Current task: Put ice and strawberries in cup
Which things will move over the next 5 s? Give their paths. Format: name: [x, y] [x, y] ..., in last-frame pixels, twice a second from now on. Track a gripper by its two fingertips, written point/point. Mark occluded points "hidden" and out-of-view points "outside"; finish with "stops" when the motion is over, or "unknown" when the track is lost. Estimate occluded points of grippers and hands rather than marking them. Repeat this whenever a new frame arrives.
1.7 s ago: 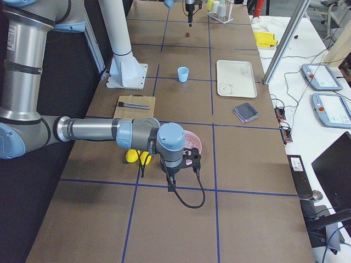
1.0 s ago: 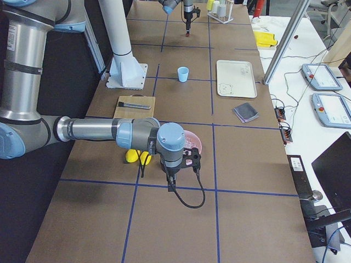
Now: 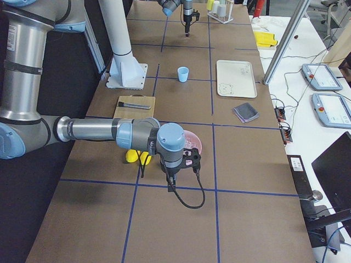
small red strawberry: [188, 35] [188, 35] [187, 30] [186, 23] [185, 18] [186, 32] [186, 46] [187, 60] [185, 68] hidden hidden
robot's left gripper: [188, 32]/[187, 37] [187, 34]/[187, 36] [188, 33]/[187, 35] [186, 25]/[186, 27] [186, 17]/[185, 19] [187, 27]/[187, 29] [188, 44]/[188, 46] [186, 60]/[187, 62] [184, 67]/[184, 69] [184, 64]/[184, 70] [184, 54]/[182, 62]

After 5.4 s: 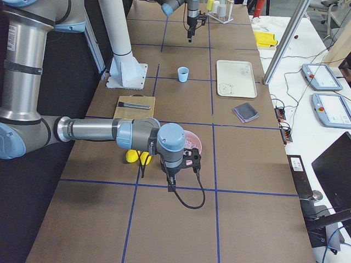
robot's left gripper: [192, 37]/[189, 44] [201, 17]/[197, 22] [202, 1]/[199, 5] outside outside outside outside stops

